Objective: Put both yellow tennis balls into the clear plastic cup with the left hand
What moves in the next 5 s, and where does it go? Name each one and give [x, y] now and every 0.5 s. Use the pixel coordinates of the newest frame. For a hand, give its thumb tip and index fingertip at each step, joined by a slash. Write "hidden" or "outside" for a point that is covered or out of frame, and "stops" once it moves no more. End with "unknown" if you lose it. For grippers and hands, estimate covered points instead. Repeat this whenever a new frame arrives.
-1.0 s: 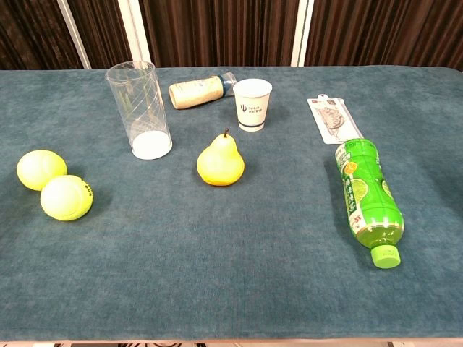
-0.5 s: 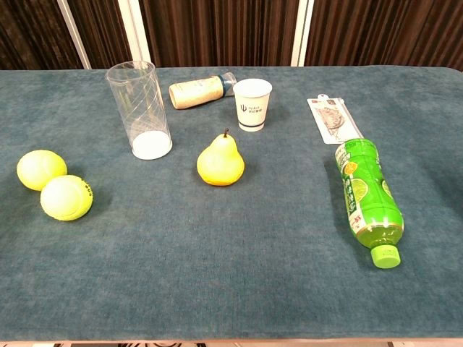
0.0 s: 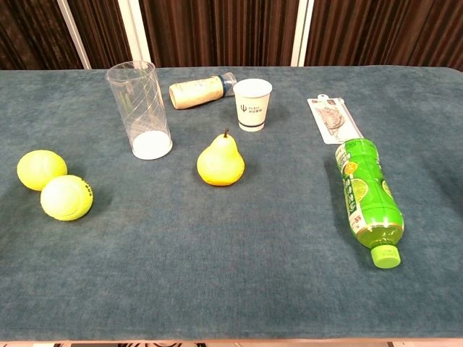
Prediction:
yellow tennis ball: [42, 171] [42, 171] [42, 171] [42, 171] [43, 171] [29, 119] [63, 22] [114, 15] [135, 58] [145, 119] [147, 133]
left robot hand: outside [0, 148]/[22, 87] [12, 184]/[60, 125] [27, 198]/[77, 149] [40, 195]/[79, 167] [35, 145]/[63, 120] [78, 49]/[92, 25] [129, 42]/[141, 19] [143, 67]/[158, 40] [132, 79]/[157, 41] [121, 57]/[141, 8]

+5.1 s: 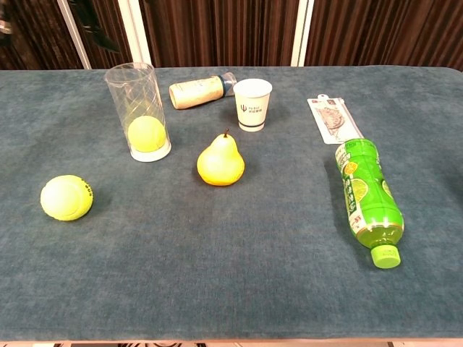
yellow tennis ball: [67, 197] [67, 197] [67, 197] [67, 197] [63, 192] [71, 121] [88, 9] [124, 24] [119, 42] [133, 93] [137, 103]
left robot hand: [119, 51]/[137, 0] [24, 123]/[74, 61] [7, 203]/[50, 147] [44, 223]/[96, 175] [57, 218]/[96, 182] [75, 144]/[100, 115] [99, 33]/[114, 4] [135, 50]/[148, 18] [130, 69]/[145, 33] [123, 54]/[142, 6] outside

